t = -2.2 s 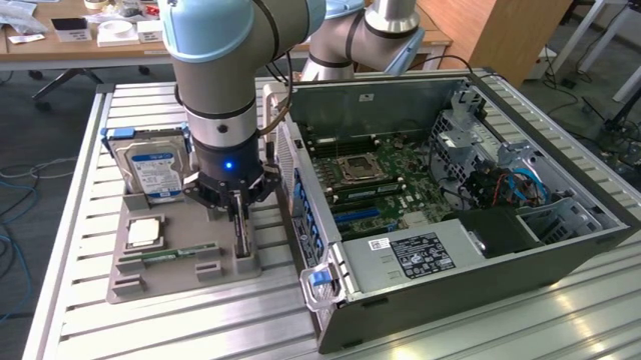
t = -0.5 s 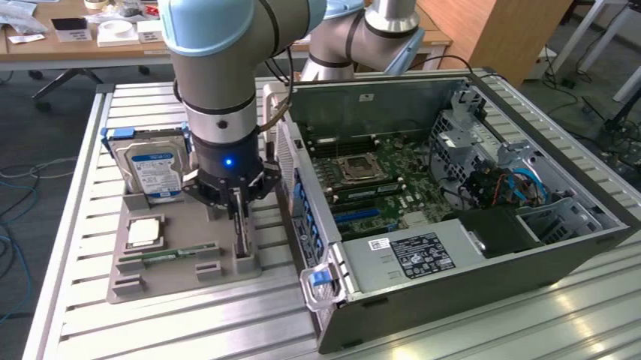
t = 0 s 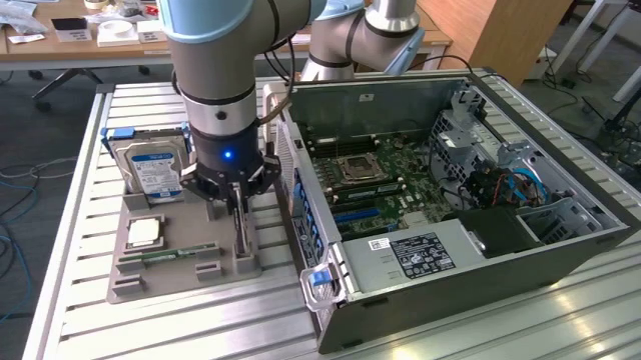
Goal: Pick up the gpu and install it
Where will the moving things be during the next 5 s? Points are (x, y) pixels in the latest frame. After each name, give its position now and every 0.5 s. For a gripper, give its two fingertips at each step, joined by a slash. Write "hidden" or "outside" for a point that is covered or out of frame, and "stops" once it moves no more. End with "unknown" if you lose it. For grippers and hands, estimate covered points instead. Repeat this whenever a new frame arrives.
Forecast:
graphics card: (239, 215) (239, 209) (238, 203) (236, 197) (236, 193) (235, 188) (235, 183) (235, 179) (234, 174) (234, 171) (233, 167)
gripper: (243, 209)/(232, 211) (243, 204)/(231, 206) (242, 198)/(231, 200) (242, 193)/(230, 195) (242, 189)/(230, 191) (241, 185)/(229, 187) (241, 181)/(228, 182) (241, 177)/(228, 178) (240, 173)/(227, 174) (240, 169)/(227, 171) (239, 166)/(226, 167)

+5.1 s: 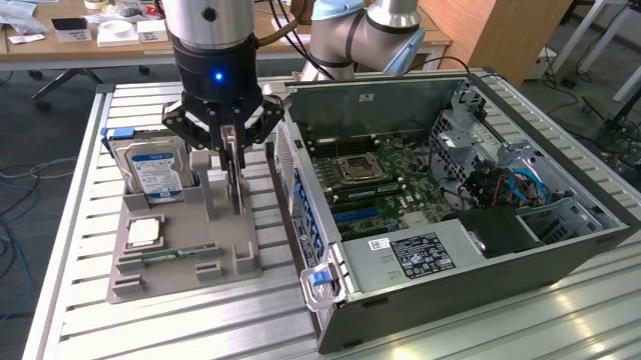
graphics card: (233, 166) (233, 163) (233, 159) (232, 154) (232, 149) (232, 145) (231, 140) (231, 137) (230, 133) (230, 129) (229, 127)
gripper: (239, 165)/(226, 166) (239, 161)/(226, 163) (239, 158)/(225, 159) (238, 154)/(225, 156) (238, 150)/(224, 152) (238, 146)/(224, 147) (237, 142)/(223, 143) (237, 138)/(223, 140) (237, 135)/(222, 136) (236, 132)/(222, 133) (236, 130)/(221, 131)

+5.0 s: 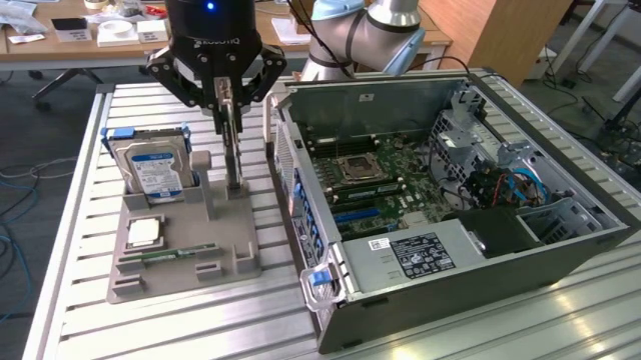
graphics card: (229, 127) (229, 126) (229, 125) (229, 125) (229, 124) (229, 119) (228, 115) (227, 109) (227, 103) (226, 97) (225, 93)
gripper: (236, 130)/(221, 131) (236, 127)/(221, 129) (236, 127)/(221, 128) (236, 127)/(221, 128) (236, 126)/(221, 127) (235, 122)/(221, 123) (235, 117)/(220, 118) (234, 112)/(219, 113) (234, 106)/(218, 107) (234, 100)/(218, 101) (233, 96)/(217, 97)

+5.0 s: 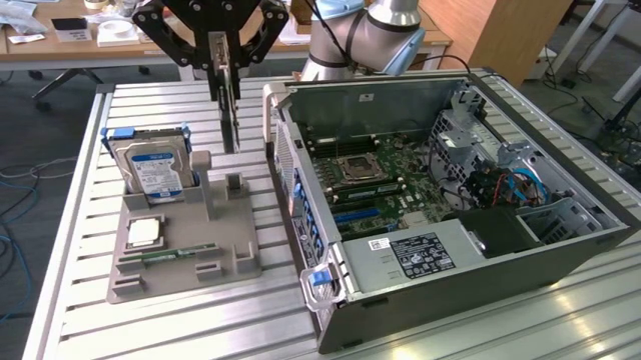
graphics card: (225, 93) (225, 92) (226, 92) (229, 92) (231, 91) (234, 91) (238, 90) (244, 90) (253, 89) (263, 88) (271, 87)
gripper: (233, 96)/(217, 97) (233, 95)/(217, 96) (234, 95)/(218, 96) (235, 95)/(219, 96) (237, 95)/(221, 96) (239, 94)/(224, 95) (243, 94)/(227, 95) (249, 94)/(233, 95) (257, 93)/(241, 94) (265, 93)/(250, 93) (274, 92)/(259, 93)

